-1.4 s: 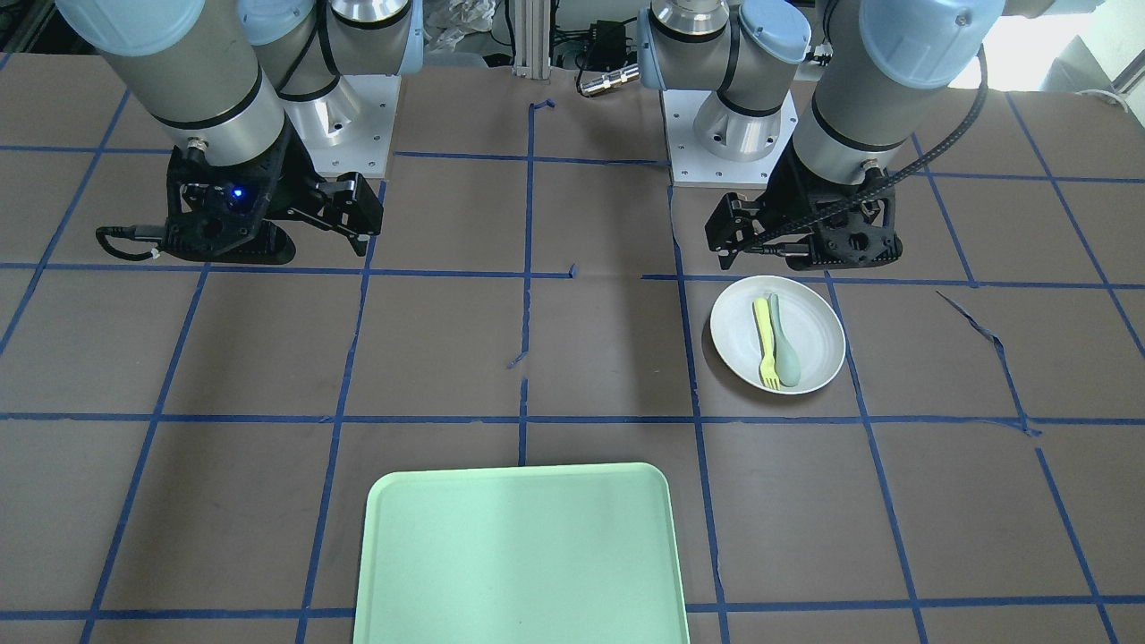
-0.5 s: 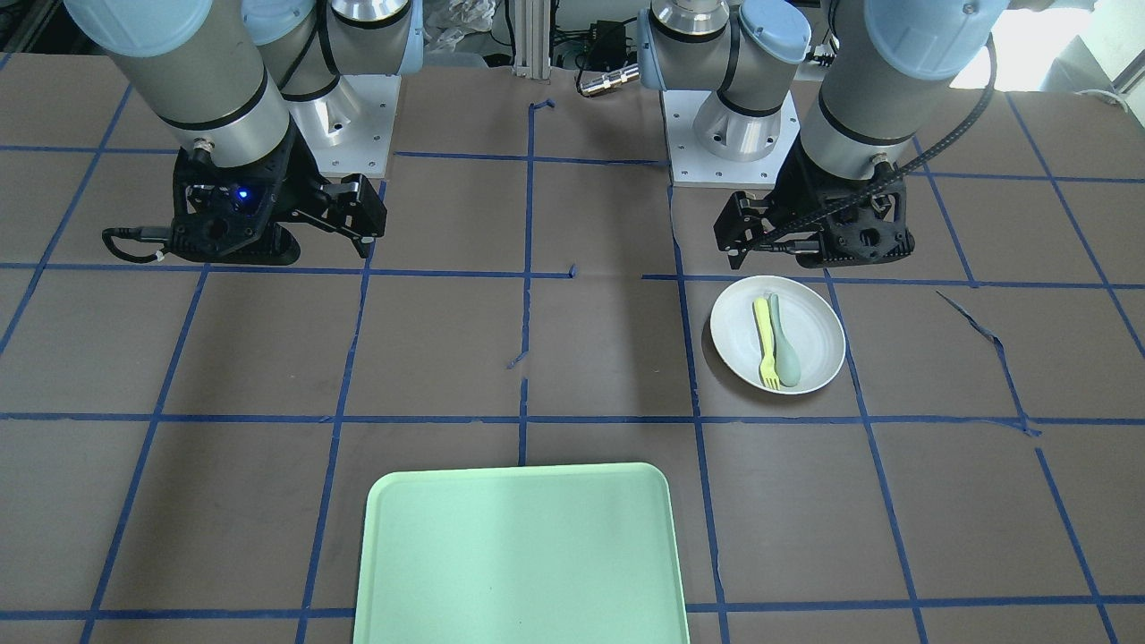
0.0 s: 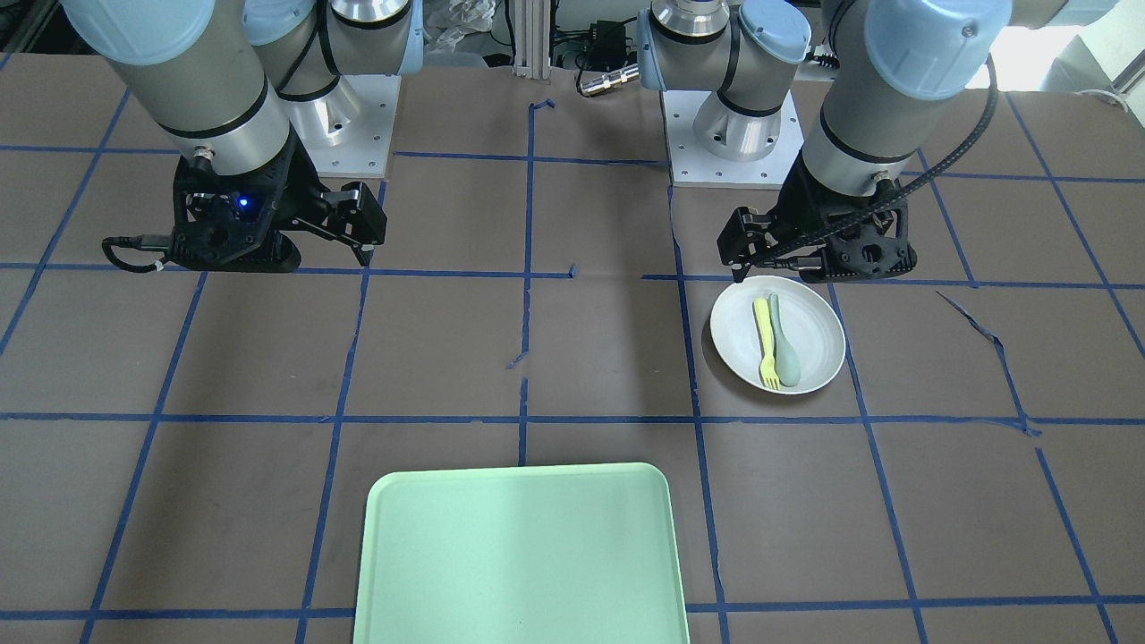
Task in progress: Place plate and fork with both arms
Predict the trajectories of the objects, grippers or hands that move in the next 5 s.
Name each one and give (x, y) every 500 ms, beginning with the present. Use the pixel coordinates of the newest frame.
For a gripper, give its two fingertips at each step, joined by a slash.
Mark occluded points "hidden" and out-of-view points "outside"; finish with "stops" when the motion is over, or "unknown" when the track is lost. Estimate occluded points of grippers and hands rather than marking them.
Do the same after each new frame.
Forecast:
white round plate: (778, 334) (778, 334) (778, 334) (778, 334) (778, 334) (778, 334) (778, 334) (781, 334) (788, 342) (773, 376) (725, 433)
yellow plastic fork: (766, 343) (766, 343) (766, 343) (766, 343) (766, 343) (766, 343) (766, 343) (768, 343) (776, 351) (759, 387) (709, 448)
pale green spoon: (784, 342) (784, 342) (784, 342) (784, 342) (784, 342) (784, 342) (784, 342) (786, 342) (794, 349) (778, 381) (729, 435)
robot's left gripper: (817, 269)/(739, 277) (814, 275)/(737, 284) (818, 273)/(740, 282) (877, 287)/(806, 302) (914, 332)/(853, 338) (880, 337)/(838, 337) (862, 336)/(823, 333) (849, 336)/(824, 333) (849, 339)/(845, 339) (863, 352)/(861, 351) (788, 422)/(785, 422)
robot's right gripper: (364, 259)/(277, 256) (364, 261)/(276, 258) (364, 263)/(275, 260) (364, 266)/(275, 263) (365, 271)/(277, 268) (365, 272)/(277, 269) (365, 272)/(277, 269) (365, 272)/(277, 269) (364, 272)/(276, 269) (363, 273)/(274, 271) (358, 280)/(268, 278)

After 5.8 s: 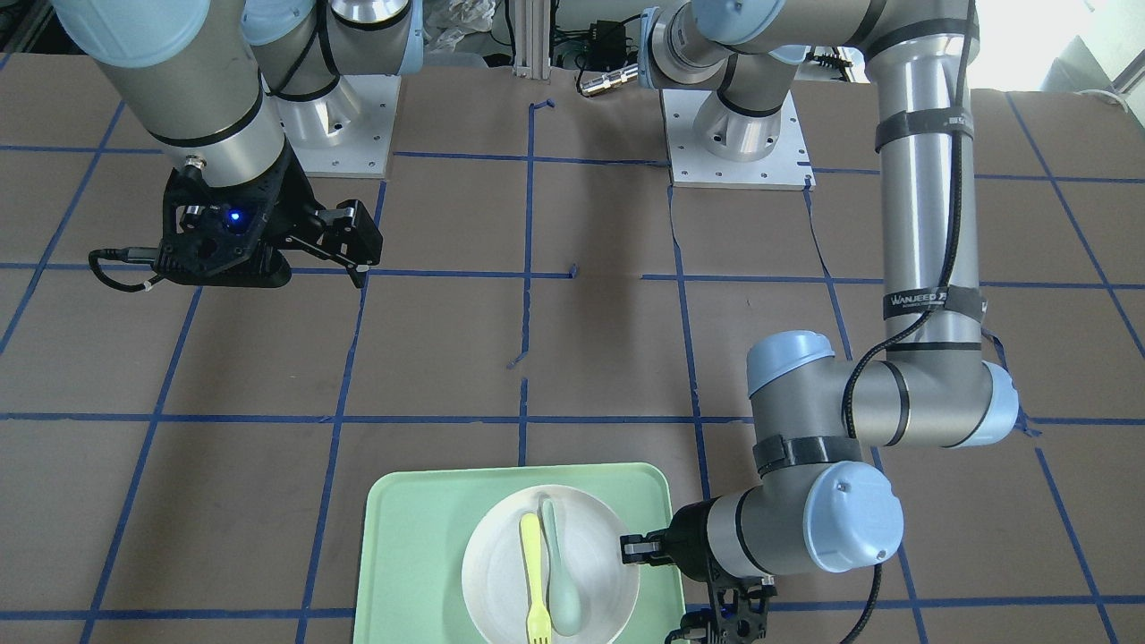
white round plate: (551, 569) (536, 568) (525, 567) stops
yellow plastic fork: (535, 581) (521, 579) (511, 578) stops
pale green spoon: (560, 569) (545, 569) (535, 569) stops
robot's left gripper: (632, 553)/(629, 554) (608, 559)/(606, 559) (613, 567)/(591, 567) (736, 528)/(667, 530) (865, 440)/(788, 440) (861, 410)/(787, 408) (850, 397)/(777, 395) stops
robot's right gripper: (360, 281)/(270, 278) (360, 281)/(271, 279) (360, 295)/(270, 294) (366, 405)/(278, 407) (423, 507)/(367, 513) (491, 544)/(443, 554) (511, 552)/(469, 562) (517, 551)/(476, 560) stops

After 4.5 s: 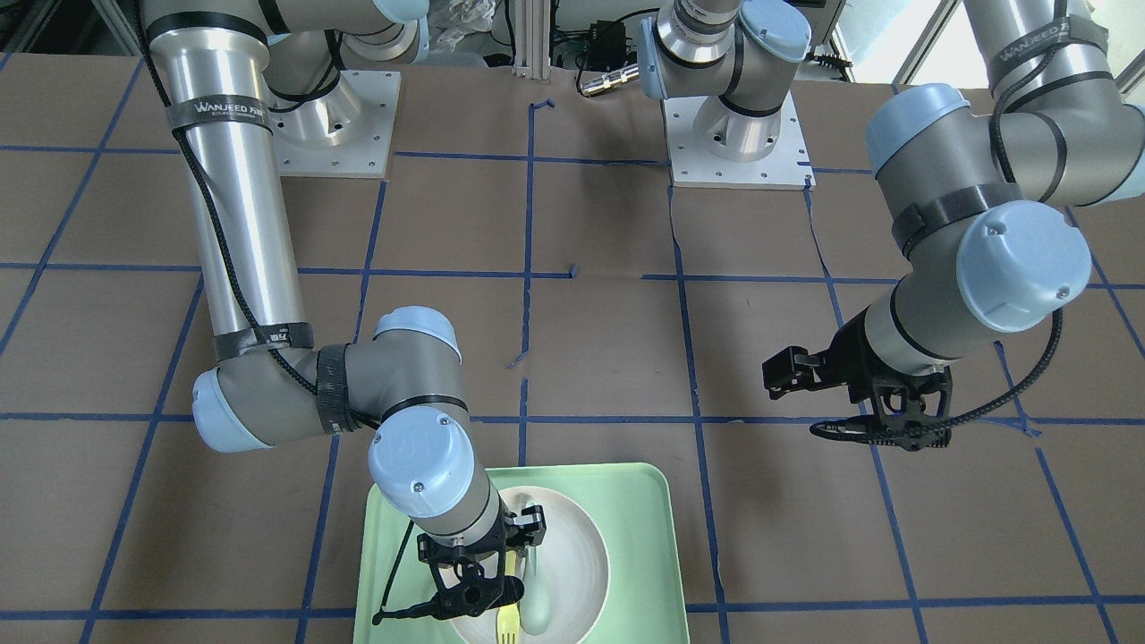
yellow plastic fork: (508, 578) (507, 581) (507, 585) (506, 589) (475, 589) (447, 588) (441, 586) stops
robot's left gripper: (848, 394)/(775, 392) (852, 394)/(779, 392) (856, 395)/(783, 393) (858, 398)/(785, 396) (861, 401)/(787, 399) (864, 408)/(790, 404) (863, 408)/(789, 404) (862, 408)/(788, 405) (860, 401)/(785, 399) (813, 360)/(735, 364) (780, 305)/(703, 309)
robot's right gripper: (520, 548)/(479, 558) (524, 546)/(477, 557) (524, 543)/(477, 554) (504, 548)/(494, 550) (498, 550)/(489, 552) (448, 564)/(438, 565) (414, 553)/(405, 554) (420, 541)/(400, 544) (418, 505)/(344, 514) (375, 395)/(286, 407) (367, 281)/(273, 290)

